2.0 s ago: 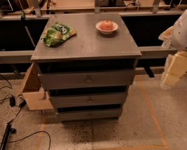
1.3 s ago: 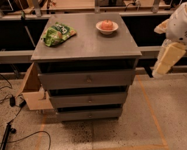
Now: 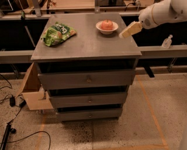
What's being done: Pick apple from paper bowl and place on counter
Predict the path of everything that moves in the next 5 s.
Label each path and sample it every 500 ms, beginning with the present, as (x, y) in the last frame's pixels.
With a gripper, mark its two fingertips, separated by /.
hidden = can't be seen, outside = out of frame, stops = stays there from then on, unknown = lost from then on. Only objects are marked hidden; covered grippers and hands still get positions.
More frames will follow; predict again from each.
robot gripper: (120, 36)/(139, 12) (115, 33)/(134, 13) (110, 30)/(128, 15) (105, 27)/(121, 16) (99, 25)/(113, 18) (99, 24)/(110, 18) (99, 23)/(107, 18) (98, 23)/(105, 19) (97, 24)/(104, 19) (96, 26)/(103, 20) (95, 28)/(104, 21)

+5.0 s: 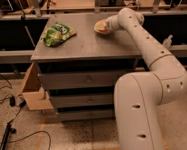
red apple: (104, 26) (106, 20) (105, 16) (103, 15) (100, 18) (93, 23) (84, 29) (81, 32) (80, 33) (80, 34) (78, 34)
robot gripper: (95, 28)/(104, 21) (98, 21)/(106, 15) (97, 17)/(106, 11) (95, 17)/(104, 9) (92, 23)/(101, 11) (86, 29)/(93, 15) (78, 35)/(84, 21) (74, 38)/(81, 25) (74, 39)/(81, 27) (73, 40)/(80, 27) (72, 43)/(81, 27)

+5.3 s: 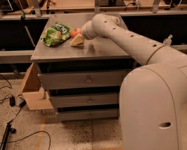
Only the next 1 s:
robot gripper: (71, 44)/(81, 27) (75, 41)/(87, 24) (86, 30)/(102, 18)

